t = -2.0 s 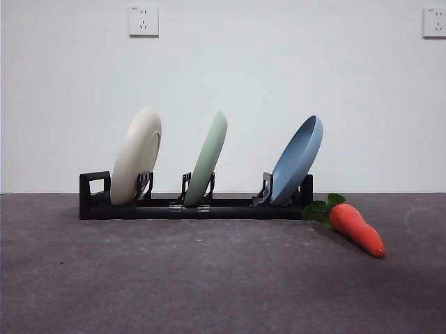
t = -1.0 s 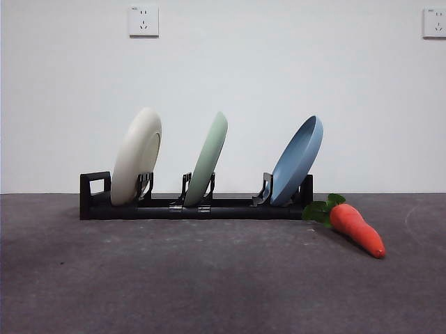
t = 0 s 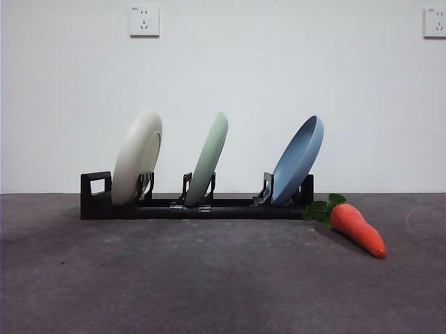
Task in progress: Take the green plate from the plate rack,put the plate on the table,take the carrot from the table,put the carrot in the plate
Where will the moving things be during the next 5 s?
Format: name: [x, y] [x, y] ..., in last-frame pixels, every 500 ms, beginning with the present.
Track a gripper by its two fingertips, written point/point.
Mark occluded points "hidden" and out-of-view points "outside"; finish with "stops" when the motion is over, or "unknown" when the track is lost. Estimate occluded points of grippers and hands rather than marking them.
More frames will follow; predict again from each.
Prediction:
green plate: [206, 159] [206, 159] [206, 159] [207, 158] [210, 117] [195, 55] [202, 101] [206, 223] [214, 244] stops
left gripper: outside [189, 44]/[232, 19] [203, 136]/[244, 131] [220, 139]/[233, 133] [227, 97]/[229, 91] [217, 27]/[219, 22] [227, 101]/[228, 90] [225, 240]/[235, 229] [229, 206]/[266, 240] outside outside
right gripper: outside outside outside outside outside outside outside outside outside [362, 61]/[420, 99] [322, 191]/[379, 199]

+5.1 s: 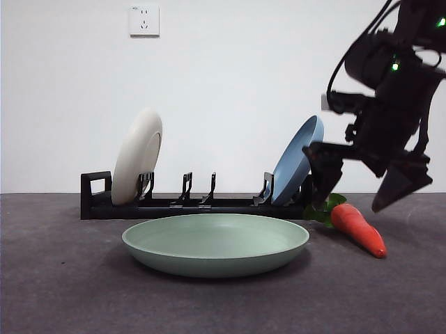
orange carrot with green leaves: [348, 225] [352, 223] [269, 158] [208, 225] [208, 230] stops
right gripper: [317, 208]/[374, 212] [338, 232]/[363, 223] [255, 167]/[283, 157] [191, 234]/[230, 227] [199, 183]/[267, 198] [261, 47]/[336, 100] outside outside outside outside outside

